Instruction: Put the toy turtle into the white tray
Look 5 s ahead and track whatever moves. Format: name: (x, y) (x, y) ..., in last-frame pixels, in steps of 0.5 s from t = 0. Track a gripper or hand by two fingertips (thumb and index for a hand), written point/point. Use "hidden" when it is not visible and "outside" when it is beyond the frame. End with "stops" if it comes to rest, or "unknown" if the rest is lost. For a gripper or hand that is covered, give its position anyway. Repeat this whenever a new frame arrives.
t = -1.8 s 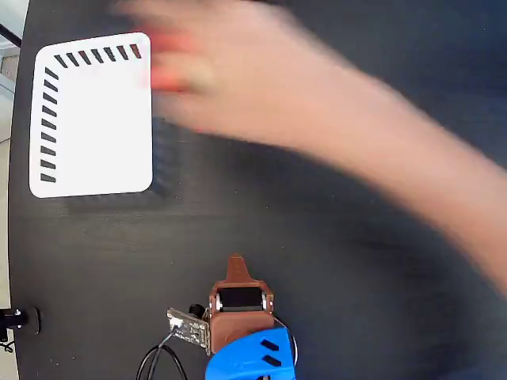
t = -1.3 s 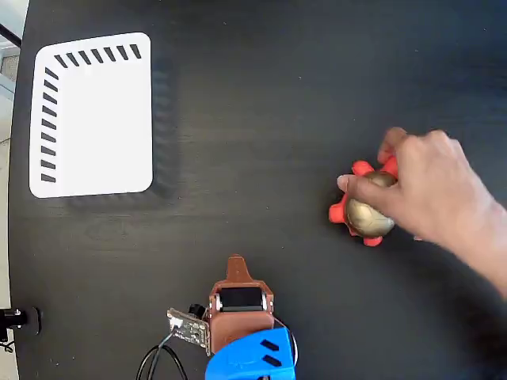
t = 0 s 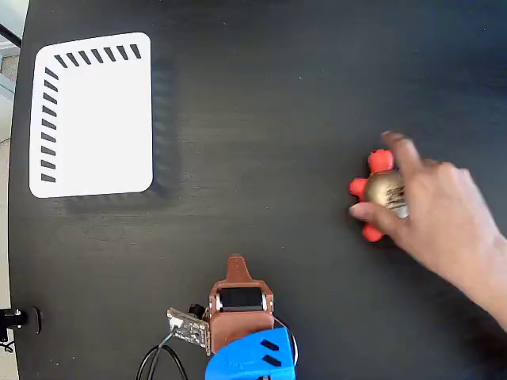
red toy turtle with gold shell: (388, 196) (401, 193) stops
brown gripper on blue arm: (236, 256)/(236, 260) (236, 256)/(236, 260) (236, 256)/(236, 260) (236, 256)/(236, 260) (236, 256)/(236, 260) (236, 256)/(236, 260) (237, 256)/(237, 260) (241, 253)/(241, 257) (260, 238)/(258, 242) (320, 222)/(313, 227) (395, 206)/(376, 214)
human hand: (352, 210)/(385, 135) (423, 312)/(442, 230) outside outside outside outside outside outside outside outside outside

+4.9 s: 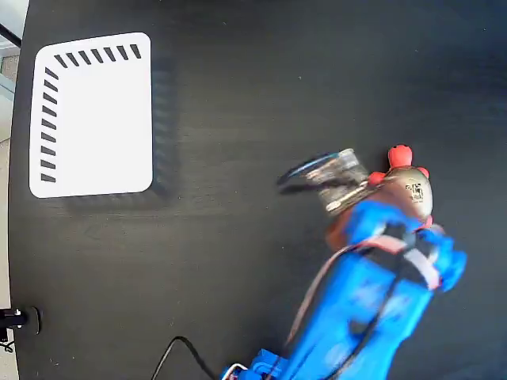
red toy turtle with gold shell: (403, 192) (403, 192) (403, 192) (403, 192) (403, 192) (403, 192) (402, 193) (395, 199) (329, 162) (248, 114) (113, 106)
brown gripper on blue arm: (382, 208)/(368, 214) (430, 201)/(396, 214) (440, 198)/(393, 213) (441, 195)/(389, 212) (437, 192)/(379, 206) (433, 193)/(376, 206) (429, 193)/(374, 207) (419, 195)/(373, 208) (344, 150)/(317, 178) (254, 95)/(247, 141) (112, 74)/(116, 133)

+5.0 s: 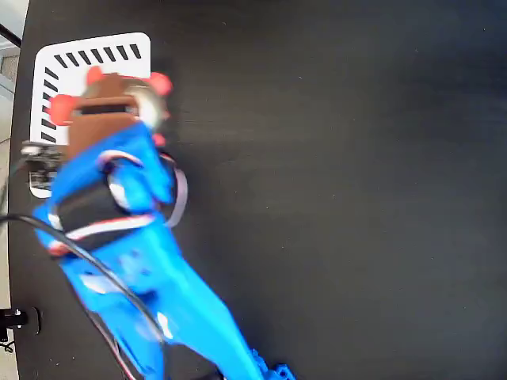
red toy turtle with gold shell: (113, 106) (83, 98) (85, 102) (95, 109) (105, 116) stops
brown gripper on blue arm: (112, 74)/(116, 133) (81, 65)/(91, 125) (77, 68)/(90, 132) (81, 74)/(95, 142) (85, 80)/(100, 152) (82, 82)/(101, 150) (122, 108)/(132, 144) (201, 157)/(203, 168) (226, 225)/(227, 232) (239, 256)/(239, 260) (242, 256)/(242, 260)

